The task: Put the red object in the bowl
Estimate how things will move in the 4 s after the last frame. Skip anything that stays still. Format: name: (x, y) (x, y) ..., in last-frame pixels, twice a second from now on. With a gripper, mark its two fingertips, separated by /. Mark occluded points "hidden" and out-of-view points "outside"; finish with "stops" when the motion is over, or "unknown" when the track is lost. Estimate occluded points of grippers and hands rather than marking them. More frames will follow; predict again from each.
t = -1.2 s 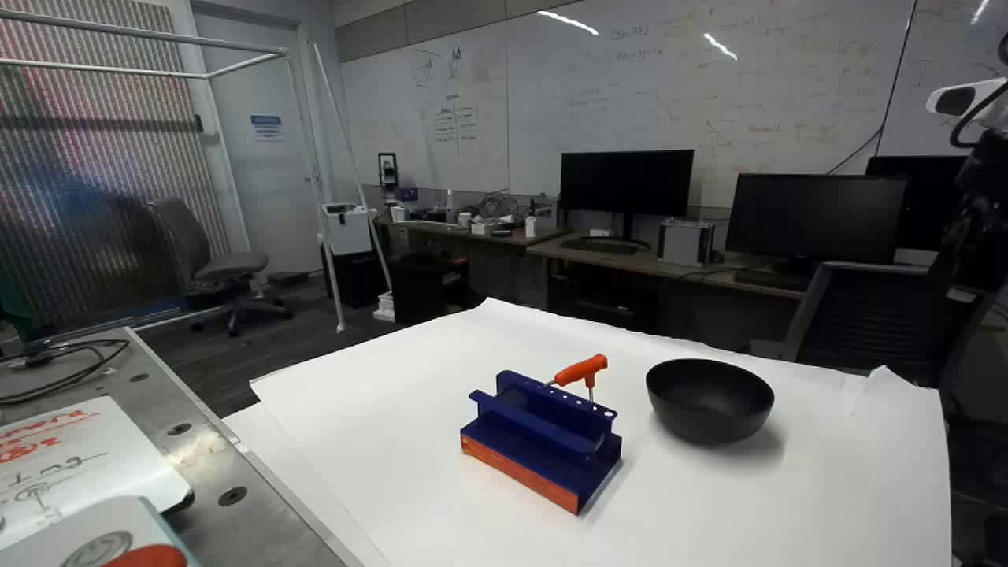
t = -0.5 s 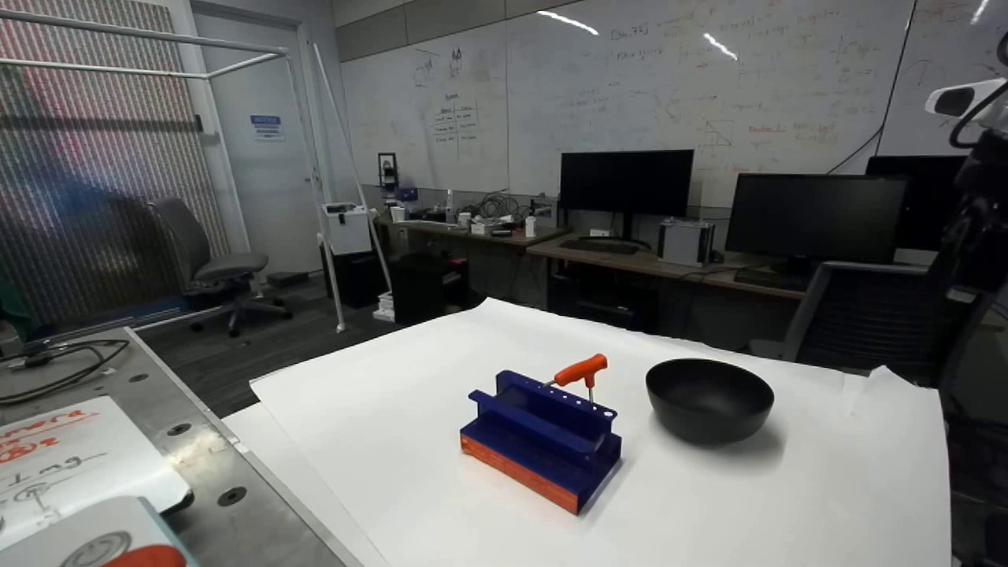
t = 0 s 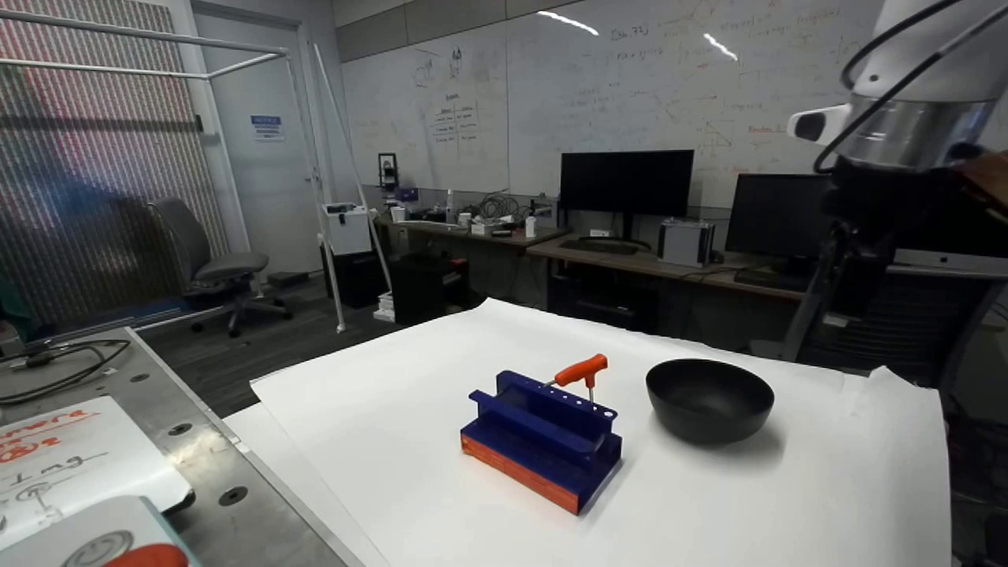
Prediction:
red T-handle hex key: (583, 383) (583, 383) (583, 383) (585, 378) (589, 356) (650, 285) (662, 310) (659, 360) (657, 391)
gripper: (820, 295)/(822, 338) (668, 316)/(659, 354) (592, 338)/(581, 375) (590, 364)/(590, 383) (596, 355)/(597, 364) (658, 265)/(658, 273) (720, 311)/(716, 321) (712, 361)/(700, 380) (710, 334)/(673, 366)

